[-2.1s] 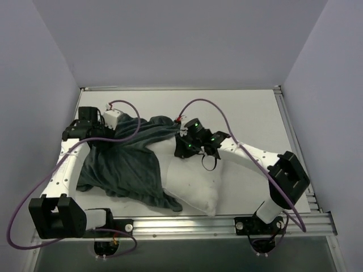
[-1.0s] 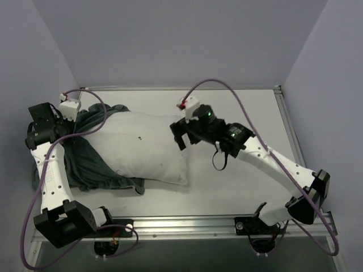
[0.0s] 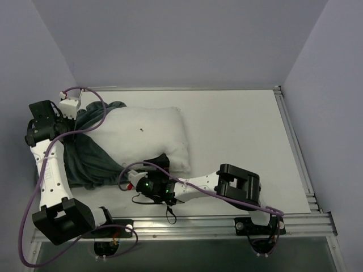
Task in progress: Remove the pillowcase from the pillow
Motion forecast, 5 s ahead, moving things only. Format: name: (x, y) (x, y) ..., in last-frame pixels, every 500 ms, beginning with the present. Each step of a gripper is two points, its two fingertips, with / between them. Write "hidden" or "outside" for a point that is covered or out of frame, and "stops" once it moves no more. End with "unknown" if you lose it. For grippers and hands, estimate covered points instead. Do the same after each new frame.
white pillow: (132, 141) (133, 135) (134, 131) (145, 124) (158, 116) (157, 121) (161, 125) (162, 126) (164, 127) (162, 128) (161, 127)
dark green pillowcase: (85, 152) (86, 152) (87, 151) (100, 150) (116, 149) (116, 155) (114, 150) (108, 144) stops
robot's left gripper: (72, 135)/(72, 135) (73, 136)/(73, 136) (73, 135)/(73, 135) (74, 135)/(74, 135) (77, 128)/(84, 130) (116, 107)/(130, 123) (131, 131)/(143, 149) (131, 134)/(131, 134) stops
robot's right gripper: (162, 171)/(163, 155) (163, 160)/(161, 147) (164, 151)/(163, 141) (173, 127)/(173, 127) (188, 96)/(188, 96) (182, 109)/(182, 108) (182, 112)/(183, 112) (171, 117)/(185, 108) (170, 121)/(182, 100) (166, 130)/(173, 110) (163, 131)/(170, 115)

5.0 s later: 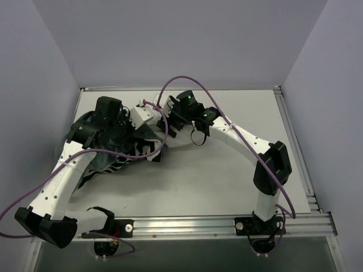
white pillow: (161, 127) (165, 124) (180, 120) (184, 120) (195, 119) (210, 118) (226, 125) (259, 108) (241, 107) (213, 112) (210, 111)
dark green pillowcase: (107, 145) (114, 144) (129, 140) (132, 136) (135, 133) (139, 129) (128, 137) (121, 150) (125, 154) (129, 154) (129, 155)
robot's left gripper: (129, 133)/(129, 133) (120, 122)/(132, 138) (106, 126)/(121, 142) (77, 138)/(98, 149) (91, 159)/(97, 161) (69, 148)/(69, 148) (57, 148)/(57, 148) (32, 147)/(32, 147) (65, 131)/(65, 131) (84, 142)/(86, 142) (70, 136)/(92, 139)
robot's right gripper: (163, 130)/(169, 116) (169, 121)/(170, 120) (184, 113)/(184, 113) (187, 113)/(188, 113) (188, 113)/(189, 113) (217, 103)/(218, 103) (258, 104)/(259, 104) (294, 82)/(295, 82) (262, 94)/(263, 94) (226, 130)/(228, 130) (223, 109)/(241, 114)

